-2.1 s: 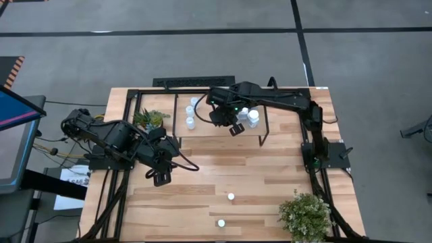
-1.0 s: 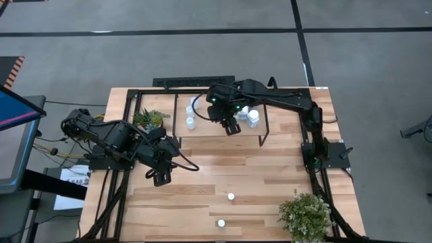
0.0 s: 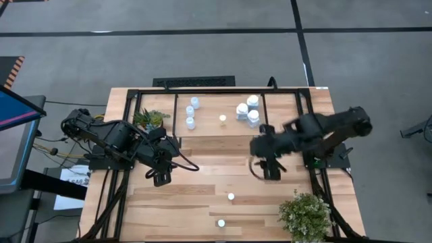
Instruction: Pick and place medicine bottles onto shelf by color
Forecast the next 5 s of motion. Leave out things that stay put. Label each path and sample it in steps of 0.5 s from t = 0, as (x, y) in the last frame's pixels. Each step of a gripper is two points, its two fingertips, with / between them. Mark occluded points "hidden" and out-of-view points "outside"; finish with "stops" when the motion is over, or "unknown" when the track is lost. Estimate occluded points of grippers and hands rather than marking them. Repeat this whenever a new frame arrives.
robot's left gripper: (175, 155)/(176, 166) (176, 157)/(178, 169) (194, 191)/(195, 203) (215, 214)/(216, 226) (223, 221)/(223, 233) (222, 216)/(222, 227) (222, 217)/(221, 228) (223, 215)/(222, 226) (223, 217)/(222, 229) (225, 216)/(224, 227) (225, 221)/(225, 225)
robot's right gripper: (254, 164)/(253, 152) (262, 188)/(263, 176) (274, 197)/(272, 185) (286, 196)/(283, 184) (287, 197)/(284, 185) (287, 197)/(284, 185) stops

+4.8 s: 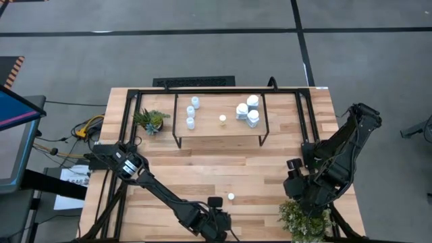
robot's left gripper: (225, 219)/(224, 226) (225, 203)/(225, 207) (221, 149)/(221, 152) (216, 112)/(216, 115) (218, 100)/(219, 103) (224, 105)/(225, 108) (226, 106)/(226, 110) (229, 103)/(230, 111) (228, 98)/(230, 107) (204, 115)/(207, 125) (180, 134)/(182, 146)
robot's right gripper: (289, 194)/(285, 182) (289, 194)/(285, 182) (289, 194)/(285, 182) (288, 194)/(286, 182) (286, 192)/(284, 180) (283, 190)/(283, 178) (284, 190)/(283, 178) (284, 190)/(283, 178) (284, 191)/(283, 178) (284, 191)/(282, 179) (274, 191)/(275, 179)

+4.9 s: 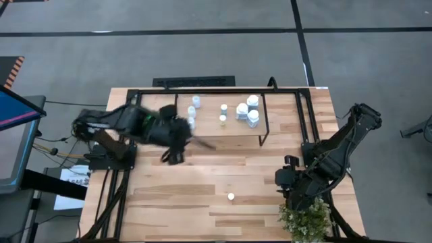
robot's left gripper: (189, 128)/(191, 140) (174, 140)/(176, 151) (174, 141)/(175, 151) (173, 140)/(175, 150) (172, 142)/(174, 152) (172, 140)/(173, 149) stops
robot's right gripper: (277, 191)/(277, 179) (264, 190)/(266, 179) (257, 202)/(256, 190) (243, 202)/(243, 191) (236, 202)/(236, 191) (233, 198)/(234, 187) (235, 202)/(235, 191) (235, 204)/(235, 193) (230, 202)/(230, 191) (228, 201)/(228, 192) (228, 198)/(228, 193)

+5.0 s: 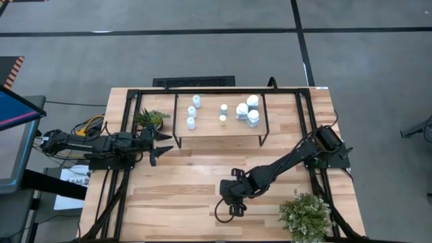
robot's right gripper: (228, 198)/(228, 193) (221, 170)/(221, 165) (210, 134)/(211, 129) (211, 115)/(213, 110) (211, 116)/(212, 111) (212, 117)/(213, 112) (213, 117)/(214, 112) (213, 119)/(215, 110) (212, 118)/(214, 109) (224, 112)/(227, 103) (239, 119)/(240, 110)

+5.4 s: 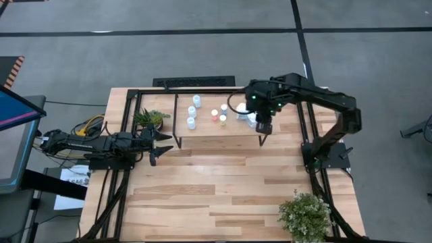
large white medicine bottle: (253, 119) (253, 119) (251, 120) (248, 122) (246, 123) hidden hidden (244, 118) (244, 118) (248, 118) (251, 118)
robot's right gripper: (255, 120)/(257, 113) (264, 118)/(265, 113) (258, 119)/(259, 114) (253, 124)/(254, 119) (253, 131)/(254, 126) (244, 135)/(245, 130) (239, 131)/(240, 126) (232, 116)/(233, 111) (233, 118)/(233, 112) (239, 118)/(239, 112) (243, 117)/(244, 112)

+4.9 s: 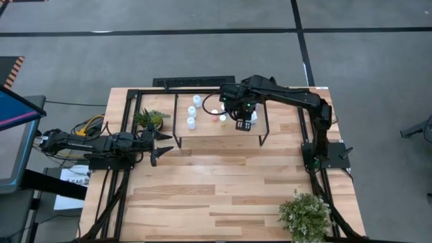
robot's right gripper: (243, 117)/(243, 112) (236, 114)/(237, 109) (241, 110)/(242, 105) (241, 111)/(243, 106) (256, 92)/(259, 88) (270, 102)/(273, 97) (261, 100)/(264, 96) (257, 100)/(260, 96) (263, 105)/(266, 101) (261, 109)/(263, 105) (259, 109)/(262, 105)

